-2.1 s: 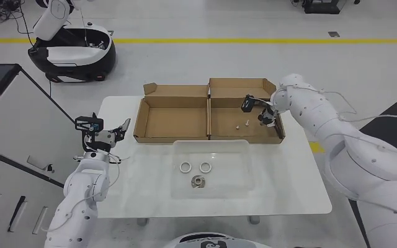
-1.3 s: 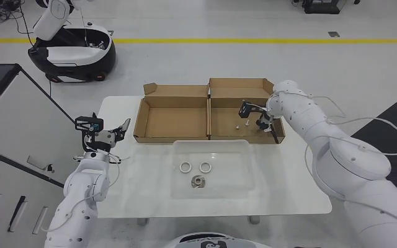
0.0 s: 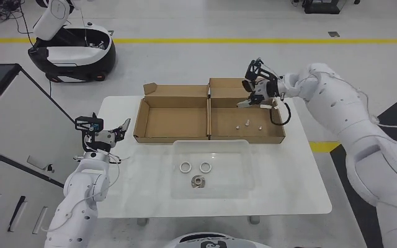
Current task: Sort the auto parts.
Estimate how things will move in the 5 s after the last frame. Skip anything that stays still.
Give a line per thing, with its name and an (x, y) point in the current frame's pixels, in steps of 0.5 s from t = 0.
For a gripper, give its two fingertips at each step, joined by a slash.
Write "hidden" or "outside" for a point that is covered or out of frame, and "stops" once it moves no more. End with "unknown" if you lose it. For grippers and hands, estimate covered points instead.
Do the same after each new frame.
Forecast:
robot's left gripper: (91, 116)/(131, 121) (91, 116)/(131, 121) (91, 116)/(131, 121) (96, 107)/(137, 117) (141, 88)/(170, 118) (178, 94)/(192, 130) (195, 115)/(202, 152) (203, 132)/(207, 168) (203, 132)/(207, 168) (208, 144)/(210, 180) (210, 149)/(212, 177)
robot's right gripper: (237, 108)/(246, 84) (266, 128)/(260, 100) (304, 135)/(289, 112) stops

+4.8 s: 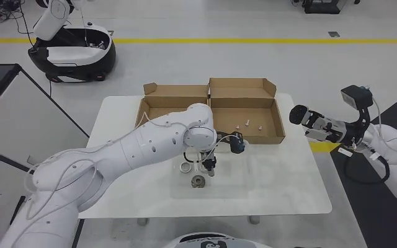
white ring: (205, 167) (205, 167) (205, 167) (205, 167) (205, 167) (205, 164) (204, 156) (203, 148) (196, 138) (185, 127) (167, 126)
robot's left gripper: (209, 143)/(211, 177) (208, 156)/(209, 172) (205, 158)/(205, 171) (204, 157)/(205, 168) (204, 159)/(205, 169) (203, 161)/(204, 168) (204, 160)/(204, 161) (198, 145)/(198, 146) (200, 132)/(200, 133) (190, 115)/(190, 116) (153, 113)/(153, 114)

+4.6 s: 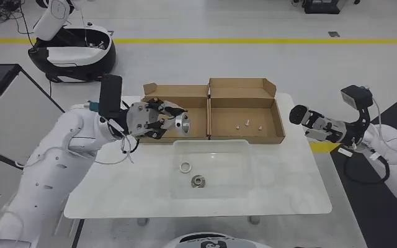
white ring: (183, 125) (162, 126) (144, 124) (129, 118) (140, 121) (127, 120) (118, 117) (122, 118) (96, 110) (136, 97) (175, 84)
robot's left gripper: (187, 113)/(187, 114) (155, 112)/(155, 113) (155, 112)/(155, 114) (151, 108)/(151, 110) (137, 104)/(137, 105) (148, 108)/(148, 110) (103, 95)/(103, 96) (147, 106)/(147, 107) (100, 91)/(100, 93) (102, 91)/(102, 93) (173, 81)/(173, 82)

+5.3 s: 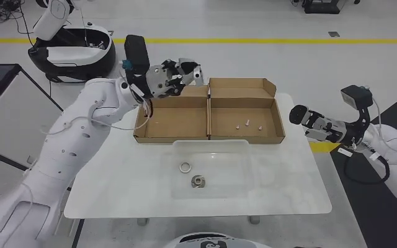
white ring: (198, 76) (201, 96) (194, 106) (186, 114) (182, 123) (181, 125) (181, 125) (181, 125) (181, 125) hidden hidden
robot's left gripper: (200, 68)/(200, 69) (202, 96)/(202, 96) (192, 101)/(193, 102) (185, 110)/(185, 111) (181, 120)/(181, 121) (181, 113)/(181, 127) (187, 97)/(184, 126) (196, 94)/(189, 124) (206, 103)/(198, 137) (213, 123)/(205, 163) (211, 129)/(207, 169)

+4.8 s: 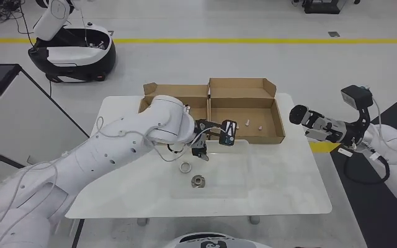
robot's left gripper: (212, 122)/(205, 162) (208, 138)/(209, 177) (205, 147)/(204, 180) (201, 156)/(198, 185) (200, 164)/(198, 189) (201, 171)/(200, 190) (198, 167)/(198, 184) (200, 166)/(199, 183) (198, 167)/(197, 184) stops

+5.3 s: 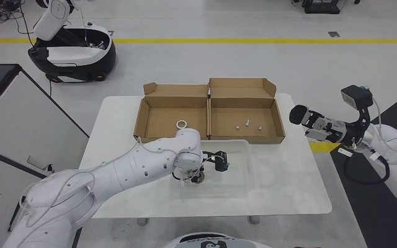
metal flange hub: (198, 177) (204, 173) (211, 168) (217, 163) (213, 151) (208, 140) (200, 139) (189, 147) (181, 153) stops
robot's left gripper: (196, 169)/(196, 181) (197, 170)/(197, 176) (204, 167)/(203, 173) (215, 158)/(215, 165) (215, 145)/(215, 152) (206, 133)/(205, 141) (202, 124)/(200, 136) (193, 136)/(190, 153) (187, 141)/(184, 157) (187, 141)/(184, 157) (167, 132)/(162, 150)

